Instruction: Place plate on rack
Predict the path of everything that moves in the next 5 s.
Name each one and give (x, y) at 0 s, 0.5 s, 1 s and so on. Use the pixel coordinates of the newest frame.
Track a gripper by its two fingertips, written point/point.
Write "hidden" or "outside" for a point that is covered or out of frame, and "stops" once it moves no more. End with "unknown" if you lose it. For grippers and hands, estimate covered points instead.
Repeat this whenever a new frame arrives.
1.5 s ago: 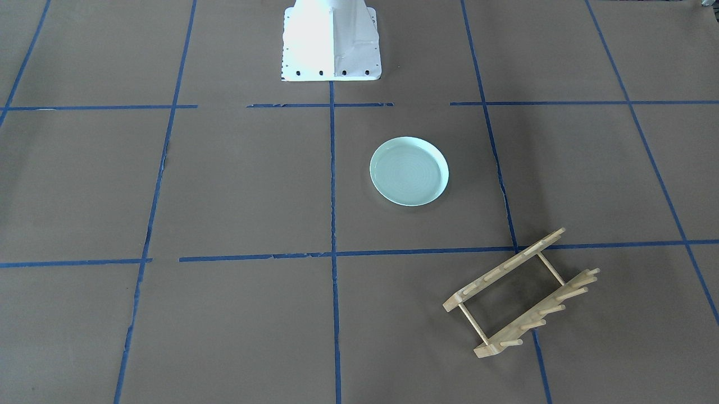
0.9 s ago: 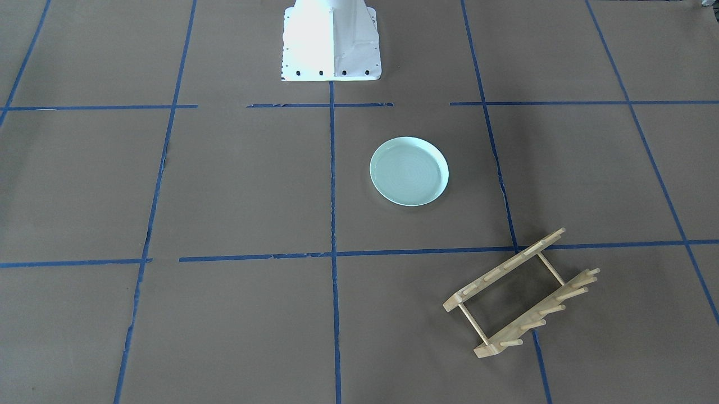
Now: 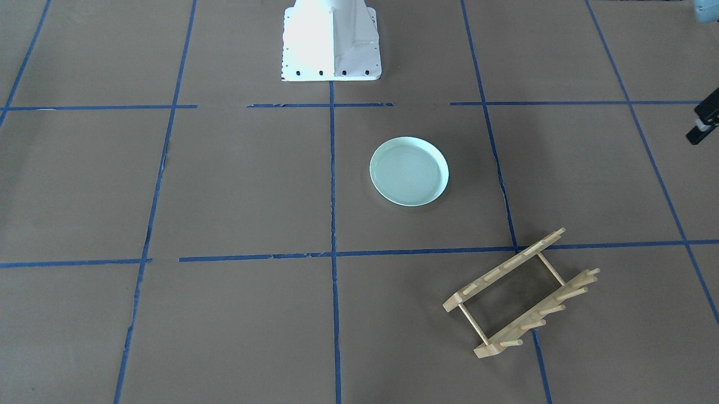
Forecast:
light green plate: (409, 171) (409, 171) (409, 171) (409, 171) (409, 171) (409, 171) (409, 171) (409, 170) (410, 170) (412, 168) (430, 174)
robot's left gripper: (700, 149)/(653, 145) (579, 155)/(534, 153) (494, 161)/(449, 161) (434, 164)/(393, 167) (407, 168)/(369, 173) (398, 174)/(362, 179) (394, 175)/(362, 180) (388, 173)/(361, 177) (379, 174)/(368, 176) (375, 170)/(374, 170) (398, 167)/(397, 167)

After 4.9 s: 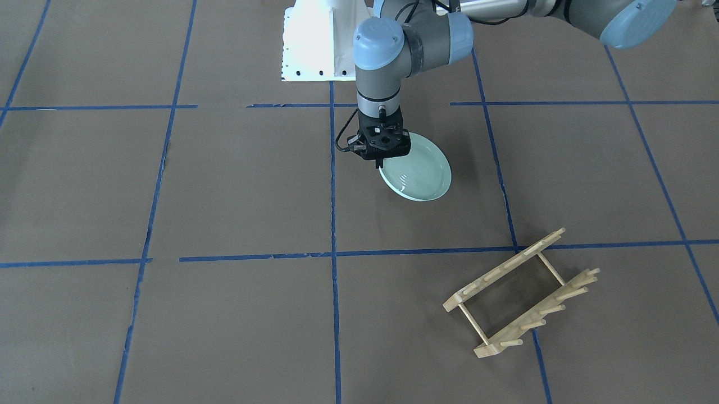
light green plate: (415, 166) (467, 195) (519, 224) (560, 254) (571, 282) (571, 291) (569, 300) (545, 300) (535, 302) (526, 304) (519, 305)
robot's left gripper: (389, 166)/(387, 166) (439, 167)/(437, 168) (507, 183)/(506, 183) (547, 232)/(546, 232) (576, 247)/(576, 247) (601, 263)/(601, 262) (570, 275)/(570, 275) (551, 279)/(551, 279) (533, 280)/(533, 280) (525, 288)/(525, 288) (528, 295)/(525, 294)

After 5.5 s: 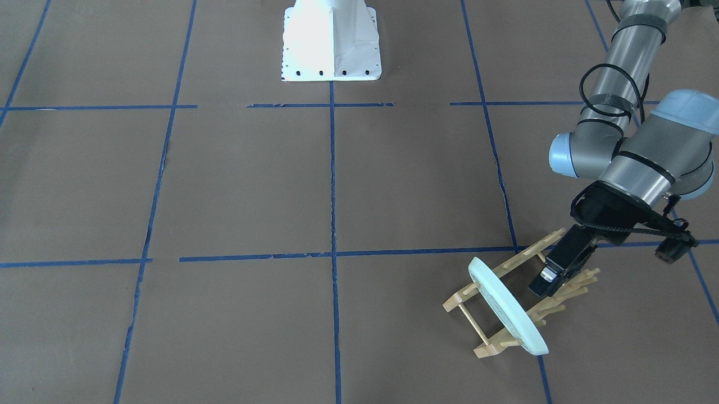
robot's left gripper: (550, 297)/(538, 297) (609, 299)/(577, 300) (671, 256)/(625, 255) (712, 206)/(660, 209) outside/(714, 172) outside outside outside outside stops

